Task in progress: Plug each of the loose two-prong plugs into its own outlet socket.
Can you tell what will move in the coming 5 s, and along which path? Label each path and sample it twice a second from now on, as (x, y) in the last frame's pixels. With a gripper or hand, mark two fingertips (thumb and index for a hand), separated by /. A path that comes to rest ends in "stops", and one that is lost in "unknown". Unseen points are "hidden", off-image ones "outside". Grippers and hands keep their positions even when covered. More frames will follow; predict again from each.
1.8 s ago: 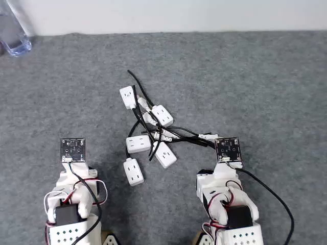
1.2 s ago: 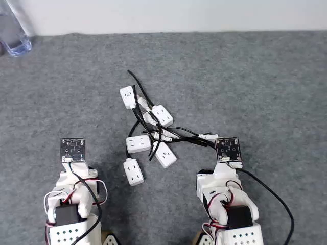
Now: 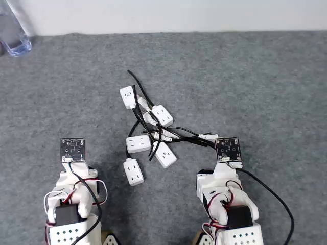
left gripper: (81, 164)/(87, 165) (81, 164)/(87, 165) (81, 164)/(87, 165) (92, 156)/(99, 156) (104, 148)/(110, 147) (115, 139)/(122, 138) (84, 137)/(101, 127) (53, 135)/(79, 116) (62, 133)/(88, 117) (73, 138)/(103, 129) (80, 148)/(113, 144)
right gripper: (203, 170)/(212, 170) (203, 170)/(212, 170) (203, 170)/(212, 170) (204, 153)/(212, 153) (204, 137)/(213, 136) (204, 120)/(214, 119) (201, 131)/(240, 137) (198, 143)/(267, 155) (213, 136)/(282, 159) (207, 141)/(276, 160) (201, 152)/(270, 164)

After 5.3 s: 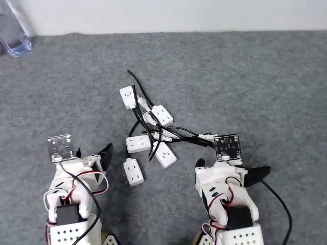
white outlet socket with black cord: (133, 161) (133, 161) (133, 161) (133, 161) (133, 161) (133, 161) (131, 161) (127, 161) (115, 160) (71, 156) (27, 153)
left gripper: (79, 148)/(112, 143) (81, 148)/(125, 147) (83, 147)/(139, 151) (89, 155)/(145, 146) (103, 175)/(157, 161) (114, 186)/(168, 178) (113, 182)/(160, 172) (112, 178)/(144, 175) (104, 175)/(123, 177) (64, 176)/(84, 177) (25, 176)/(44, 177)

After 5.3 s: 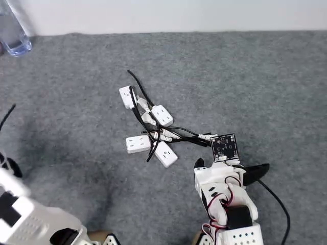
white outlet socket with black cord: (1, 151) (37, 154) stops
white outlet socket with black cord: (149, 143) (149, 143) (149, 143) (149, 143) (149, 143) (149, 143) (149, 143) (149, 136) (147, 119) (129, 105) (90, 123)
white outlet socket with black cord: (132, 107) (132, 107) (132, 107) (132, 107) (132, 107) (132, 107) (132, 107) hidden hidden hidden (120, 97)
white outlet socket with black cord: (156, 108) (156, 108) (156, 108) (156, 108) (156, 108) (156, 108) (156, 108) (157, 104) (159, 95) (158, 91) (158, 92)
white two-prong plug with black cord: (151, 118) (151, 118) (151, 118) (151, 118) (151, 118) (151, 118) (151, 118) (154, 117) (168, 110) (172, 98) (173, 99)
white two-prong plug with black cord: (192, 133) (192, 133) (192, 133) (192, 133) (192, 133) (192, 133) (192, 133) (193, 130) (194, 119) (187, 111) (185, 110)
white two-prong plug with black cord: (165, 128) (165, 128) (165, 128) (165, 128) (165, 128) (165, 128) (165, 128) (166, 125) (168, 110) (164, 96) (162, 94)
white two-prong plug with black cord: (176, 139) (176, 139) (176, 139) (176, 139) (176, 139) (176, 139) (176, 139) (177, 135) (175, 121) (163, 102) (160, 98)
white two-prong plug with black cord: (187, 138) (187, 138) (187, 138) (187, 138) (187, 138) (187, 138) (187, 138) (188, 135) (190, 124) (184, 107) (183, 104)
left gripper: (1, 177)/(20, 177) (14, 164)/(54, 159) (27, 128)/(87, 124) (103, 122)/(127, 152) (134, 118)/(142, 160) (135, 121)/(141, 160) (137, 126)/(142, 158) (138, 127)/(141, 148) (135, 112)/(138, 131) (118, 101)/(122, 119) (78, 124)/(84, 142)
right gripper: (200, 158)/(270, 165) (200, 159)/(269, 163) (200, 159)/(269, 163) (200, 159)/(269, 163) (200, 159)/(267, 160) (200, 157)/(247, 151) (200, 156)/(235, 147) stops

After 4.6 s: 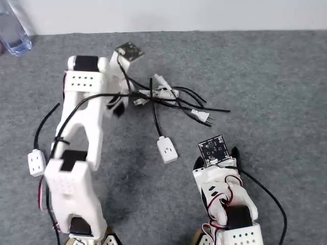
white outlet socket with black cord: (125, 103) (82, 129) (34, 141) (17, 148) (19, 152) (21, 158) (21, 159) hidden (21, 159) stops
white outlet socket with black cord: hidden (120, 97) (109, 101) (105, 103) (105, 103) (105, 103) (105, 103) (105, 103) (105, 103) (105, 103) (103, 99)
left gripper: (113, 99)/(118, 116) (69, 131)/(75, 149) (20, 146)/(29, 160) (1, 154)/(16, 165) (2, 158)/(20, 169) (3, 159)/(35, 168) (12, 134)/(49, 137) (42, 88)/(88, 94) (82, 84)/(117, 101) (99, 85)/(123, 108) (100, 86)/(115, 104)

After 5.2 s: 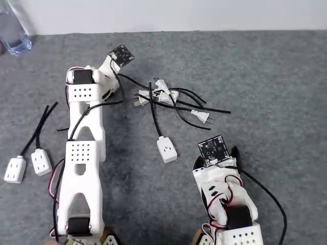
left gripper: (101, 85)/(112, 99) (100, 84)/(111, 96) (101, 83)/(115, 94) (102, 82)/(119, 93) (100, 82)/(114, 94) (98, 80)/(111, 92) (69, 66)/(84, 79) outside outside outside outside
human hand: outside outside (75, 244)/(92, 240) (84, 244)/(108, 240) outside outside outside outside outside outside outside

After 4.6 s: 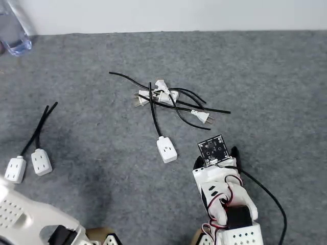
white outlet socket with black cord: (21, 159) (21, 159) (21, 159) (21, 159) (26, 160) (27, 160) (27, 160) (25, 165) (22, 170) (19, 173) (19, 173)
left gripper: outside outside outside (0, 153)/(7, 150) (0, 155)/(24, 149) (0, 152)/(41, 144) (19, 152)/(67, 143) (21, 163)/(68, 155) (8, 170)/(53, 162) (1, 166)/(43, 157) (14, 146)/(59, 138)

